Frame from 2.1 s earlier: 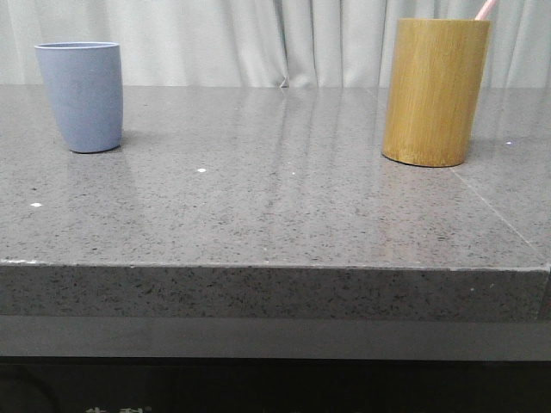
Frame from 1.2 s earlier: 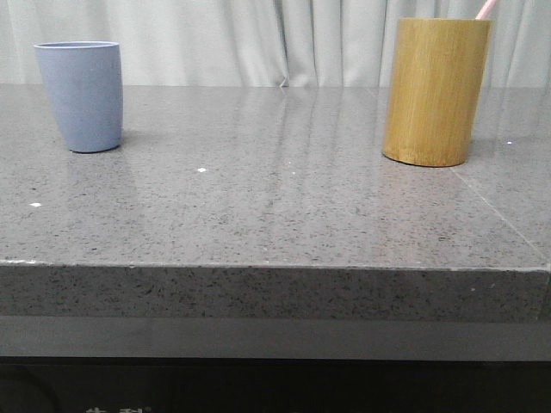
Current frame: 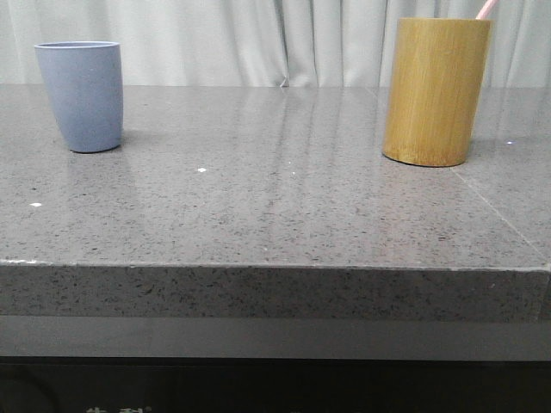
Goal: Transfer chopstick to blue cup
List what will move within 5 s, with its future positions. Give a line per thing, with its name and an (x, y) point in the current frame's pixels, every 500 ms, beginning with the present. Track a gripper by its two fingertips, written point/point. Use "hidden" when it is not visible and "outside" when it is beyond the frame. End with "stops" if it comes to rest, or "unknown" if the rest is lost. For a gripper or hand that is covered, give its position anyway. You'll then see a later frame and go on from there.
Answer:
blue cup: (84, 96) (84, 96) (84, 96) (84, 96) (84, 96) (84, 96) (138, 57) (254, 70) (262, 84) (252, 90) (243, 96)
black gripper: outside outside outside (41, 5)/(93, 1) (23, 74)/(77, 71) (37, 72)/(54, 71) (92, 33)/(102, 32) (212, 46)/(222, 46) (221, 62)/(241, 62) (212, 68)/(244, 67) (203, 74)/(247, 73)

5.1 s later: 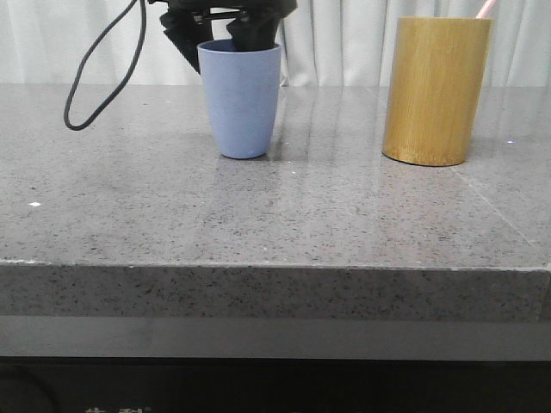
pink chopstick: (459, 54) (459, 54) (459, 54) (459, 54) (458, 53) (457, 51) hidden hidden (232, 9) (229, 32) (211, 46)

